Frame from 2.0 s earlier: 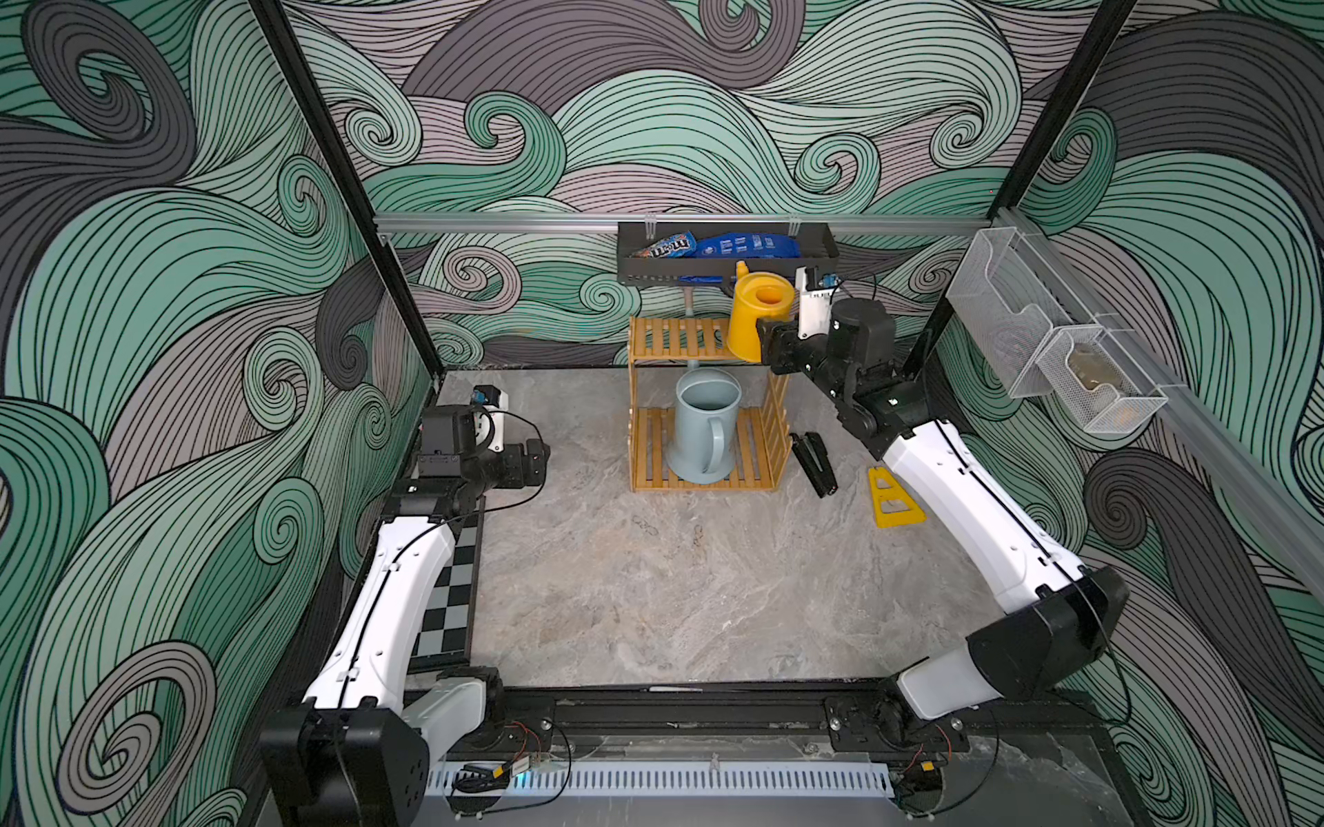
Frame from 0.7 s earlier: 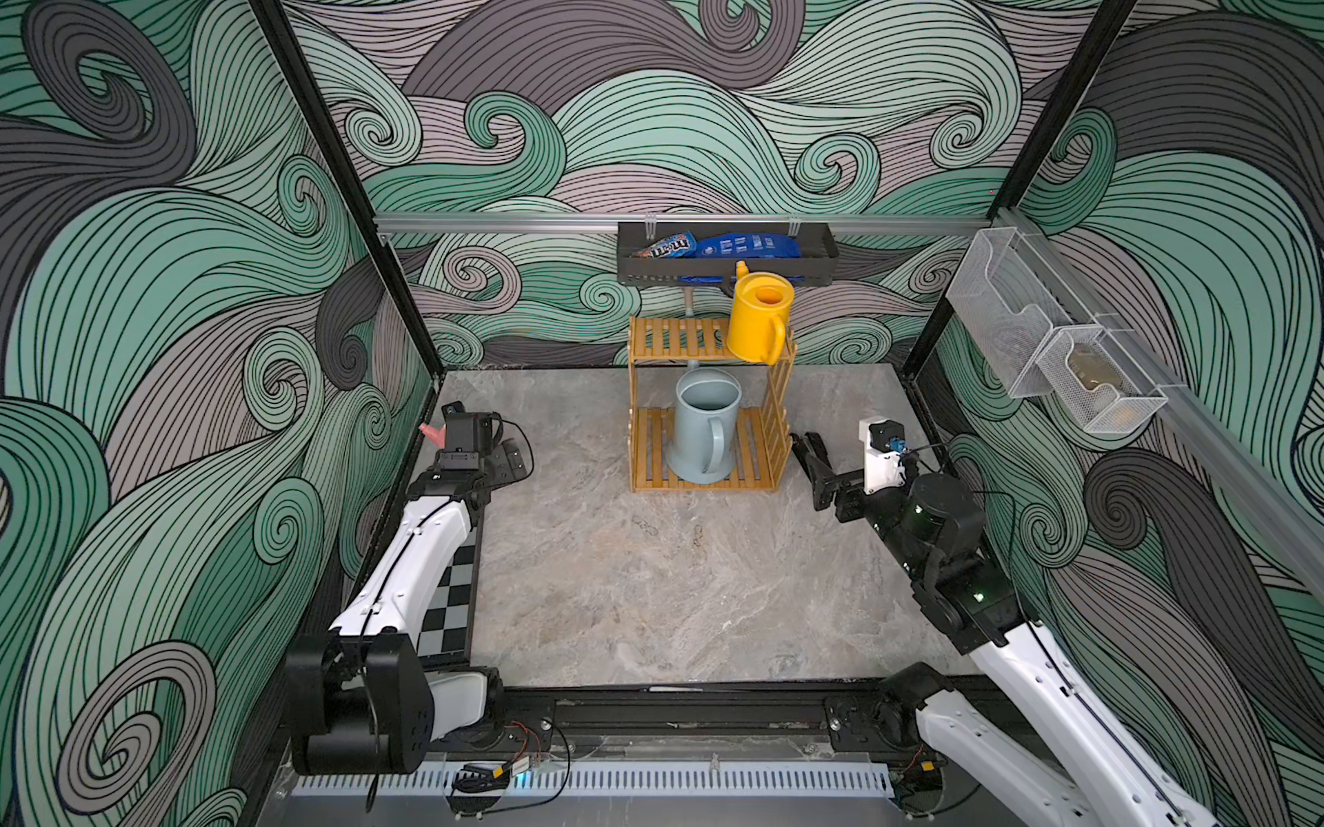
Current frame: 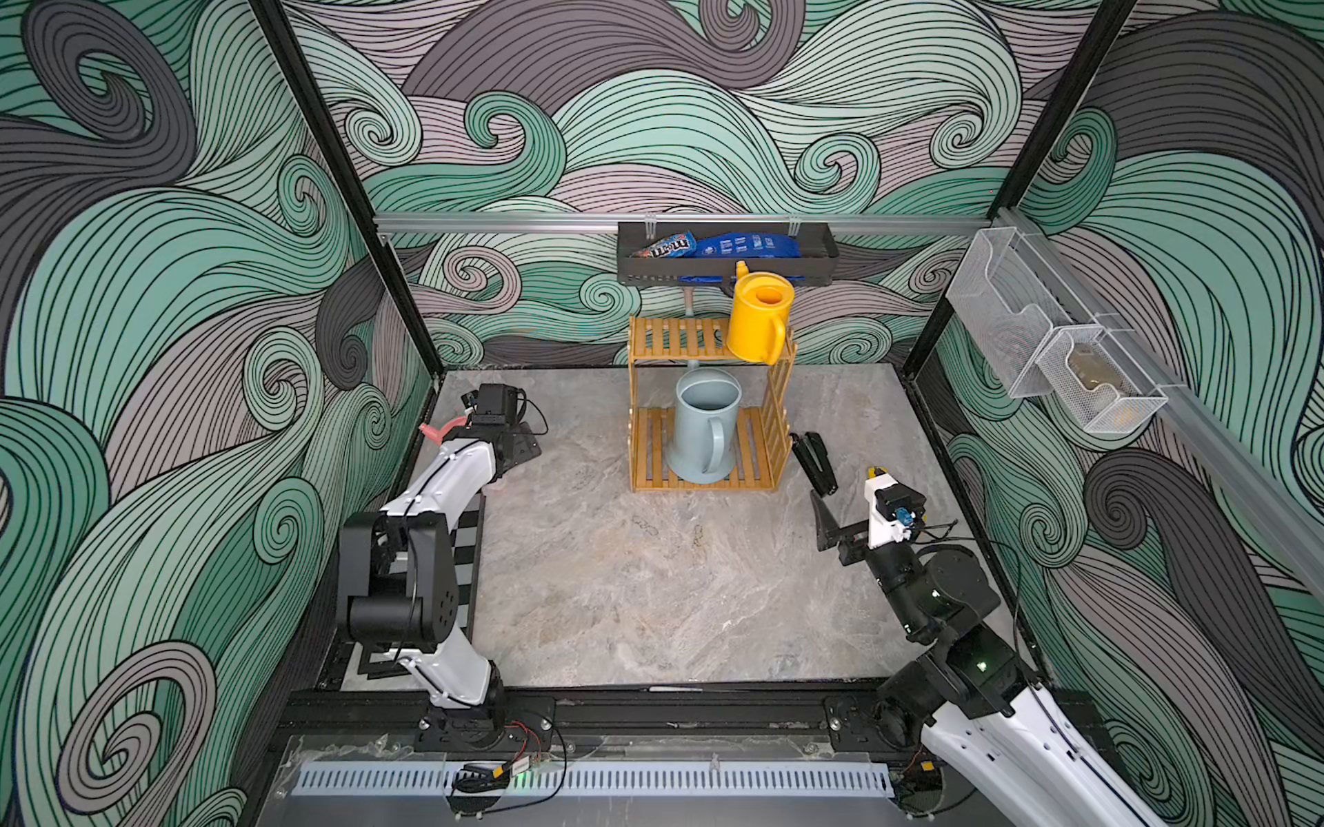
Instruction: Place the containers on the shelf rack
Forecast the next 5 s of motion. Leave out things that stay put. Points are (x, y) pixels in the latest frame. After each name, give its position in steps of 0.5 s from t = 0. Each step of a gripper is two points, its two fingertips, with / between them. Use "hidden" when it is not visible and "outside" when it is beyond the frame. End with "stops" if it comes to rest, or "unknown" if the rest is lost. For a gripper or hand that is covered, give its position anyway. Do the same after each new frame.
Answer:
pink watering can: (466, 455) (466, 455) (466, 455) (466, 455) (469, 451) (474, 442) (488, 401) (540, 357) (583, 319) (632, 311) (653, 312)
robot's left gripper: (477, 467)/(522, 446) (488, 471)/(515, 458) (496, 469)/(509, 462) (486, 471)/(509, 459) (488, 461)/(500, 455) (498, 471)/(507, 467) (501, 431)/(510, 428) (532, 391)/(542, 389) (565, 355)/(576, 353) (620, 352)/(630, 351) (641, 348)/(651, 348)

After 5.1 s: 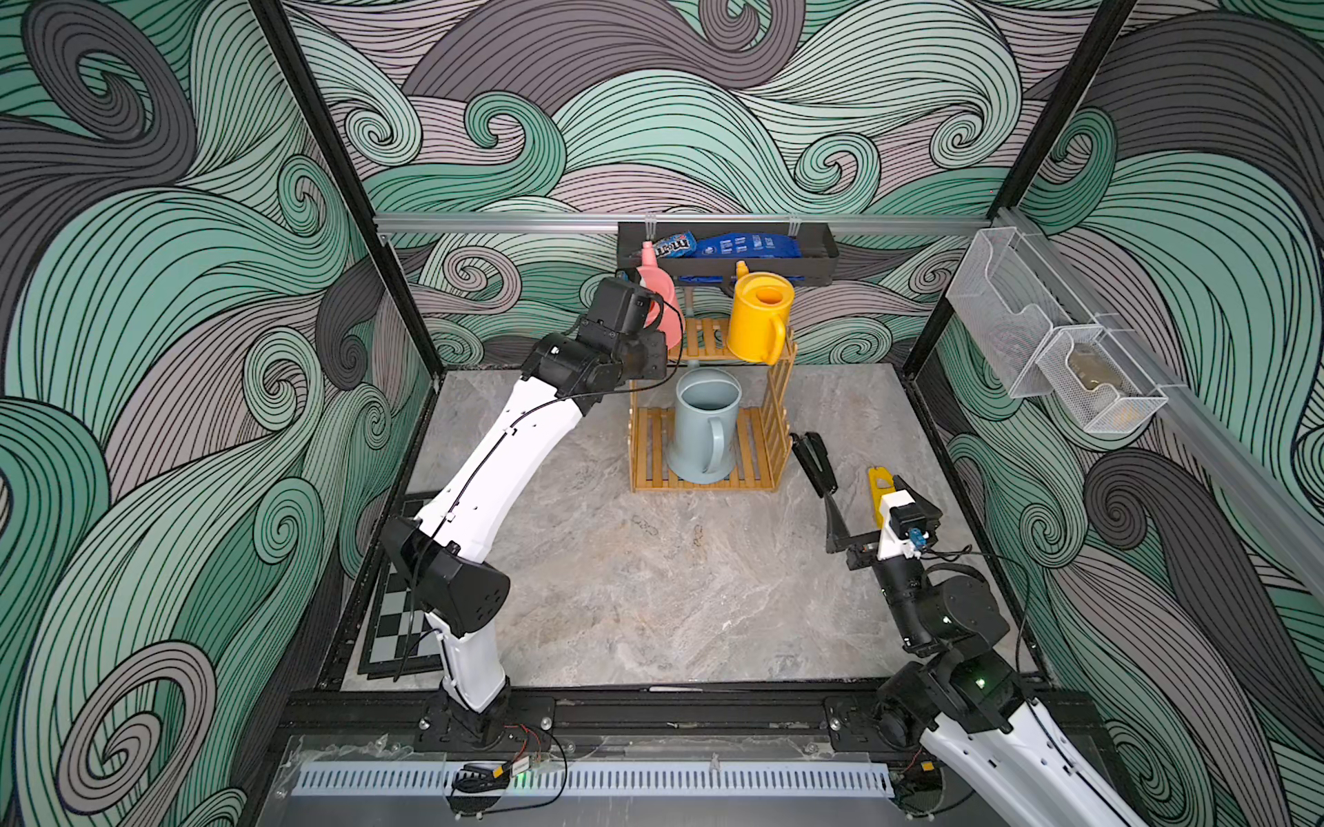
robot's left gripper: (643, 348)/(654, 348) (647, 350)/(658, 351) (646, 349)/(665, 349) (650, 349)/(669, 349) (661, 347)/(683, 347) (659, 346)/(683, 346) (632, 326)/(670, 328) (522, 342)/(573, 339) (477, 403)/(537, 403) (504, 468)/(556, 473) (511, 472)/(560, 477)
robot's right gripper: (826, 494)/(891, 478) (826, 494)/(892, 479) (827, 494)/(893, 479) (827, 494)/(893, 479) (827, 494)/(893, 479) (827, 495)/(893, 479) (827, 495)/(893, 479) (816, 489)/(879, 474) (813, 459)/(875, 451) (824, 455)/(881, 460) (829, 474)/(884, 483)

